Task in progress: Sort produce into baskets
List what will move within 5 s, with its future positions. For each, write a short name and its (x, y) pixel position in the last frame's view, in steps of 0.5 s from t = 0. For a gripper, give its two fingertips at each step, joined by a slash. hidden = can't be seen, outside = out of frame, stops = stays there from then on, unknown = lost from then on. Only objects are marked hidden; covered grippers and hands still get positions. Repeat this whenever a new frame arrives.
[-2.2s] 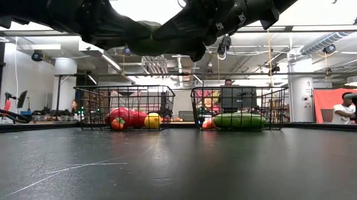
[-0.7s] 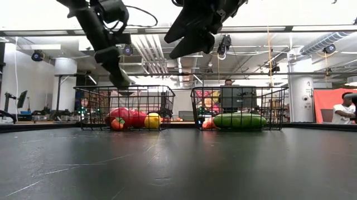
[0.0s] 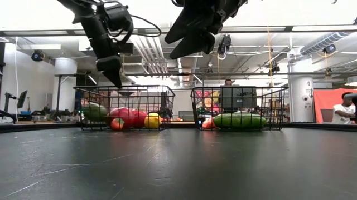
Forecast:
dark green avocado: (94, 112) (102, 120) stops
left gripper: (120, 88)/(122, 84) (136, 79)/(133, 77) (148, 83)/(148, 80) (148, 99)/(150, 95) (114, 105)/(120, 100) (106, 103)/(112, 99) (108, 82)/(112, 79) (115, 49)/(118, 47) (121, 40)/(124, 37) (126, 37)/(129, 34) (128, 35)/(131, 31)
right gripper: (166, 41)/(170, 57) (166, 42)/(170, 57) (168, 43)/(172, 59) (170, 46)/(173, 60) (172, 48)/(175, 62) (175, 51)/(179, 64) (200, 55)/(203, 72) (255, 50)/(271, 73) (290, 39)/(323, 60) outside outside

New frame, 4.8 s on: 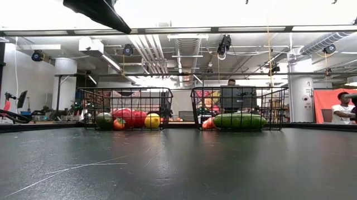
yellow bell pepper: hidden hidden hidden hidden hidden hidden (224, 21) (225, 51) (242, 76) (243, 98) (249, 103)
right gripper: outside outside outside (339, 27)/(347, 38) outside outside (211, 17)/(237, 19) (215, 52)/(237, 47) (231, 78)/(250, 74) (233, 101)/(250, 97) (244, 106)/(250, 101)

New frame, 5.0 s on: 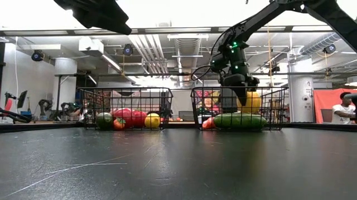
yellow bell pepper: (249, 103) (249, 106) (249, 108) (249, 109) (255, 111) stops
slim dark green cucumber: hidden hidden hidden hidden hidden hidden hidden hidden hidden (8, 93) (35, 38)
left gripper: (128, 35)/(132, 31) (128, 35)/(132, 31) (128, 35)/(132, 31) (128, 35)/(132, 31) (122, 36)/(125, 32) outside outside outside outside outside (10, 47)/(4, 56)
right gripper: (244, 106)/(250, 101) (245, 109)/(250, 103) (243, 110)/(250, 104) (240, 103)/(249, 100) (233, 79)/(244, 80) (209, 32)/(217, 41) (195, 17)/(202, 30) (192, 15)/(199, 29) (192, 14)/(199, 28) (190, 11)/(195, 27) (178, 3)/(182, 24)

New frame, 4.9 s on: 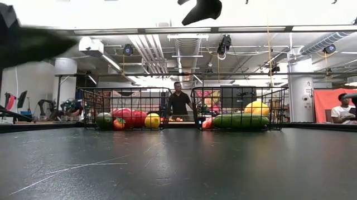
slim dark green cucumber: (27, 47) (69, 6) (90, 4) (103, 4) (106, 7) (133, 21) (192, 49) (226, 84) (231, 96) (233, 111) (234, 117)
right gripper: (178, 3)/(182, 24) outside outside outside outside outside (183, 35)/(192, 37) (214, 79)/(221, 77) (216, 92)/(222, 88) (214, 88)/(220, 85) (195, 61)/(200, 62)

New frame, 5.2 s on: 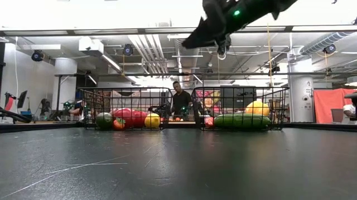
left gripper: outside (156, 0)/(158, 3) (109, 0)/(113, 9) (88, 12)/(98, 23) (90, 23)/(98, 34) (92, 35)/(98, 44) (93, 45)/(98, 53) (94, 46)/(99, 54) (95, 48)/(99, 55) stops
right gripper: (182, 44)/(187, 48) (200, 9)/(201, 17) (224, 15)/(224, 22) (255, 13)/(252, 21) (263, 18)/(260, 25) (272, 24)/(268, 30) (278, 28)/(274, 34) stops

